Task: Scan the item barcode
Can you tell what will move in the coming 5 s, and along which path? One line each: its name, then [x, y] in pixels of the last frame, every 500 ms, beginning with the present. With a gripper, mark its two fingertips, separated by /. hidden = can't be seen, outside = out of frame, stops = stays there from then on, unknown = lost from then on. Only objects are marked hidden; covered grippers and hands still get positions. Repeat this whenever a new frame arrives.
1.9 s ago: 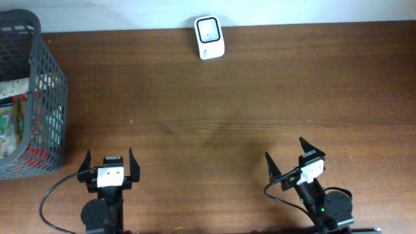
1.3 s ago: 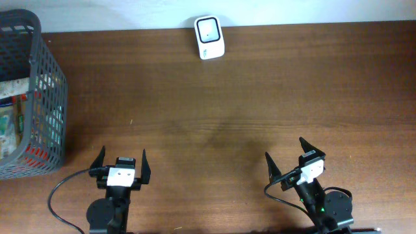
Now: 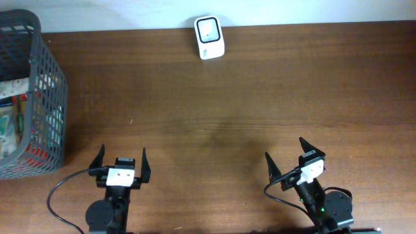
orange spaghetti packet: [29, 129] [29, 129] [29, 129] [29, 129] [29, 129] [29, 129] [29, 129] [28, 127] [9, 98] [115, 56] [141, 87]
robot's left gripper: [105, 145]/[143, 148] [105, 144]/[143, 148] [104, 139]/[143, 143] [116, 74]/[153, 83] outside/[29, 33] outside/[6, 100] [10, 142]/[41, 124] [27, 134]/[32, 131] outside [117, 61]/[124, 61] [157, 124]/[162, 123]

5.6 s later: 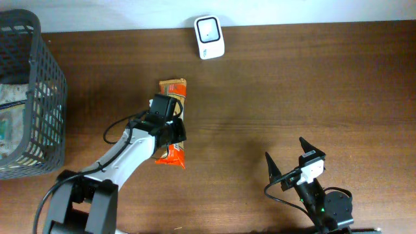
small teal tissue pack: [2, 130] [2, 130] [2, 130] [2, 130] [2, 130] hidden hidden [138, 121] [152, 124] stops
robot's left gripper: [173, 131]/[178, 130] [174, 130]/[179, 129] [110, 60]/[147, 55] outside outside outside/[9, 133] outside [124, 104]/[125, 104] [141, 118]/[164, 112] outside outside

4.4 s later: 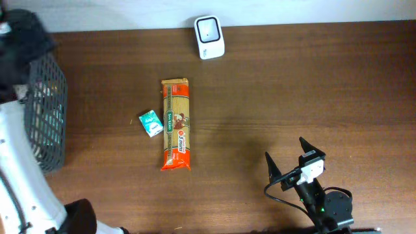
grey plastic basket: [27, 94] [27, 94] [27, 94] [27, 94] [27, 94] [51, 96] [74, 98] [69, 97] [44, 93] [30, 91] [30, 91]
small teal tissue pack: hidden hidden hidden hidden hidden hidden [134, 105] [98, 94] [38, 76] [75, 74] [139, 94]
white snack bag with blue edges: [14, 132] [14, 132] [14, 132] [14, 132] [14, 132] [39, 132] [63, 133] [57, 131] [31, 127] [15, 126] [14, 126]
white tube with gold cap: [22, 92] [22, 92] [22, 92] [22, 92] [22, 92] hidden hidden hidden hidden [34, 86] [34, 86]
robot's left gripper: outside/[44, 28] outside outside/[15, 118] outside/[9, 120] outside outside [99, 87]/[99, 87] [107, 91]/[107, 91] [9, 89]/[9, 89] [53, 68]/[53, 68] [161, 109]/[185, 112]

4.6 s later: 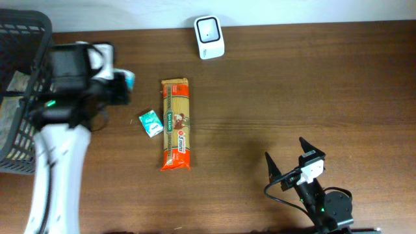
small teal tissue pack: [124, 81] [144, 99] [163, 116] [163, 116] [163, 116] [163, 116] hidden [161, 114] stops
white snack bag with blue edges: [14, 126] [14, 126] [14, 126] [14, 126] [14, 126] [83, 80] [157, 129] [145, 137] stops
mint green soft pouch: hidden hidden [48, 129] [48, 129] [48, 129] [48, 129] [48, 129] [48, 129] [48, 129] [48, 125] [47, 65]
robot's left gripper: [118, 80]/[118, 80] [151, 88]/[182, 91] outside/[12, 69] [9, 97]/[42, 94] [29, 111]/[29, 111] [81, 49]/[81, 49] [159, 83]/[191, 92] outside [6, 135]/[34, 117] [37, 134]/[44, 131] [1, 66]/[1, 65]

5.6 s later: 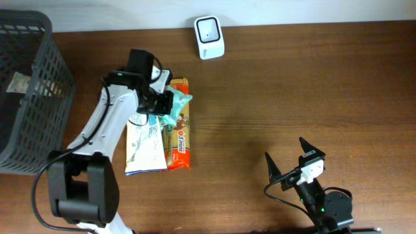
mint green soft pouch: [174, 106] [176, 109] [179, 112] [181, 116] [181, 116] [181, 116] [181, 116] hidden [181, 116] stops
white tube with gold cap: [34, 86] [36, 86] [37, 87] [39, 88] [96, 98] [153, 107] [201, 120] [208, 136] stops
robot's left gripper: [167, 106]/[168, 106] [93, 26]/[135, 32] outside/[23, 57] [17, 90]/[38, 72] [13, 75]/[14, 74] [120, 58]/[122, 58] [202, 112]/[204, 112] [168, 88]/[201, 91] [56, 93]/[95, 90] [49, 94]/[88, 92] [47, 92]/[85, 88]

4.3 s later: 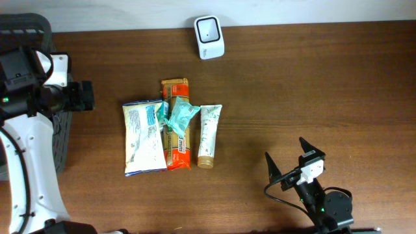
white snack bag with blue edges: [145, 137] [145, 137] [145, 137] [145, 137] [141, 140] [136, 142] stops
white tube with gold cap: [208, 136] [208, 136] [208, 136] [208, 136] [208, 136] [208, 136] [205, 135] [251, 125] [248, 127] [240, 129] [238, 130]
robot's left gripper: [53, 94]/[92, 92] [35, 98]/[75, 91] [54, 87]/[90, 84] [55, 84]/[91, 81] stops
robot's right gripper: [267, 153]/[298, 138] [267, 153]/[298, 138] [267, 153]/[298, 138] [267, 152]/[298, 138] [257, 138]/[285, 120] [210, 125]/[229, 126] [204, 135]/[212, 136] [257, 123]/[257, 123] [197, 143]/[218, 132] [240, 132]/[249, 132] [238, 122]/[238, 122]

